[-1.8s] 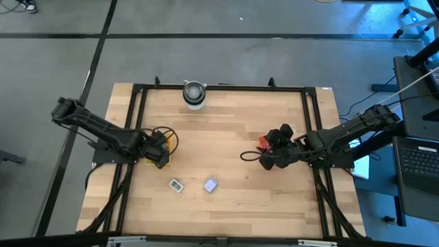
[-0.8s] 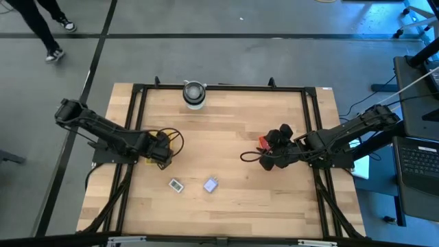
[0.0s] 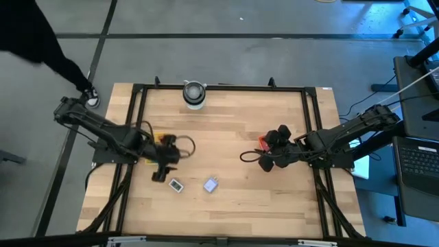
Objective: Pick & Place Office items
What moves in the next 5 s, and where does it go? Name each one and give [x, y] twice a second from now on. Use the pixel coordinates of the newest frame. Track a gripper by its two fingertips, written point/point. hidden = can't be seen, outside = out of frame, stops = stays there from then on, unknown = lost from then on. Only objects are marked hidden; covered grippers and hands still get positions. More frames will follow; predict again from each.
small white rectangular eraser: [176, 185] [176, 185] hidden hidden hidden hidden [185, 139] [170, 123] [165, 137] hidden hidden
robot's left gripper: [180, 157]/[178, 167] [180, 175]/[175, 185] [182, 180]/[175, 190] [182, 181]/[175, 191] [180, 183]/[176, 190] [187, 179]/[184, 184] [188, 138]/[188, 145] [172, 123]/[174, 127] [162, 134]/[166, 138] [159, 144]/[162, 148] [158, 146]/[161, 151]
robot's right gripper: [256, 150]/[262, 139] [254, 152]/[260, 142] [254, 154]/[260, 143] [254, 154]/[260, 144] [255, 157]/[260, 146] [255, 157]/[260, 147] [255, 158]/[260, 147] [255, 159]/[260, 148] stops

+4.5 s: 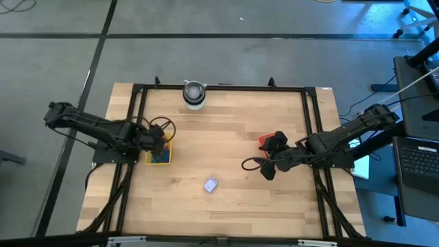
lavender plug adapter: [211, 185] [211, 185] [211, 185] [211, 185] [211, 185] [211, 185] [211, 185] [211, 185] [213, 186] [212, 181] [211, 161]
robot's left gripper: [159, 144]/[162, 148] [158, 146]/[161, 151] [157, 144]/[163, 152] [162, 141]/[167, 149] [186, 124]/[189, 135] [178, 121]/[180, 132] [178, 122]/[180, 133] [179, 125]/[180, 136] stops
robot's right gripper: [254, 160]/[259, 149] [253, 162]/[258, 150] [252, 160]/[257, 149] [250, 153]/[255, 141] [228, 152]/[231, 139] [215, 174]/[211, 162] [217, 183]/[213, 173] [214, 190]/[208, 178] [214, 193]/[208, 180] [213, 190]/[209, 181] [208, 171]/[205, 162]

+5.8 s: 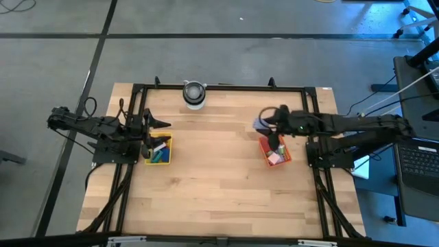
lavender plug adapter: [261, 124] [272, 130] [276, 137] [274, 140] [271, 142] stops
robot's left gripper: [171, 125]/[171, 137] [175, 129]/[175, 141] [175, 127]/[176, 138] [176, 128]/[176, 139] [176, 129]/[176, 140] [176, 132]/[176, 143] [177, 133]/[177, 144] [177, 132]/[176, 143] [171, 124]/[172, 135] [164, 121]/[164, 133] [169, 127]/[169, 138]
robot's right gripper: [255, 129]/[259, 121] [265, 134]/[270, 128] [274, 139]/[280, 133] [269, 144]/[275, 140] [267, 148]/[274, 142] [267, 147]/[274, 141] [267, 145]/[275, 139] [268, 143]/[275, 138] [271, 126]/[278, 118] [283, 130]/[285, 120] [275, 147]/[274, 135]

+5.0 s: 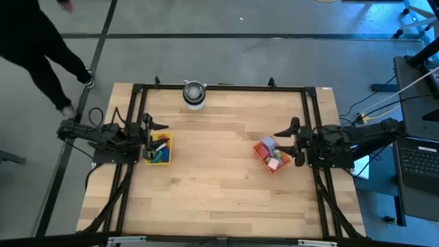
robot's left gripper: [169, 127]/[169, 138] [170, 129]/[171, 141] [172, 127]/[174, 137] [173, 126]/[174, 137] [171, 119]/[174, 129] stops
robot's right gripper: [275, 147]/[274, 135] [276, 158]/[272, 145] [275, 158]/[272, 147] [274, 160]/[271, 149] [272, 157]/[270, 146] [273, 158]/[271, 147] [275, 158]/[273, 146] [277, 163]/[274, 151] stops

